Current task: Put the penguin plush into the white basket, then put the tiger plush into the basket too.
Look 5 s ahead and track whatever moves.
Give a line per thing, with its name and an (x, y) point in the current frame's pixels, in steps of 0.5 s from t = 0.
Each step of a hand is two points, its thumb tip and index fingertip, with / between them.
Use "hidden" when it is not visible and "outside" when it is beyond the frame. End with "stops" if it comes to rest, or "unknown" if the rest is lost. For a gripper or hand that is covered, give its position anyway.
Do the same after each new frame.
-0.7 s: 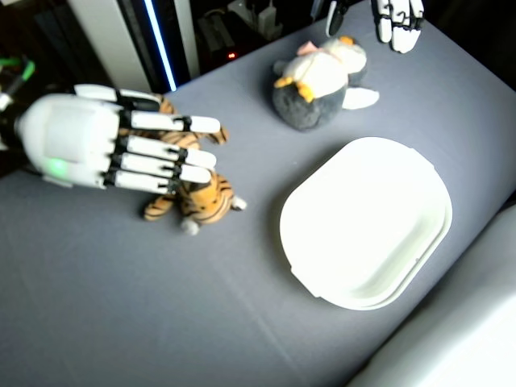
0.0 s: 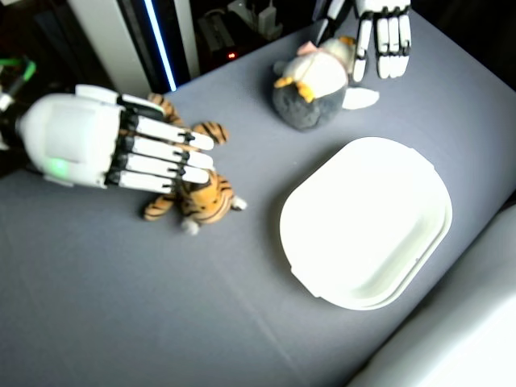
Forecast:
grey and white penguin plush: (321, 83) (344, 68) (375, 69) (406, 131) (413, 163) (414, 168) stops
orange striped tiger plush: (188, 167) (188, 167) (188, 167) (188, 167) (188, 167) (188, 167) (188, 167) (190, 166) (198, 167) (226, 173) (283, 201)
left robot hand: (164, 114)/(212, 143) (164, 114)/(212, 143) (164, 115)/(212, 144) (165, 117)/(213, 146) (161, 117)/(212, 142) (157, 107)/(206, 120) (155, 93)/(198, 90) (175, 131)/(207, 135) (190, 136)/(214, 141) (225, 136)/(250, 135) (295, 144)/(319, 137)
right robot hand: (317, 44)/(356, 80) (346, 29)/(382, 61) (379, 28)/(416, 60) (400, 86)/(459, 119) (384, 102)/(456, 129) (361, 79)/(429, 90) (339, 47)/(400, 38) (337, 43)/(403, 33) (335, 41)/(397, 43) (338, 42)/(395, 46) (339, 45)/(394, 47)

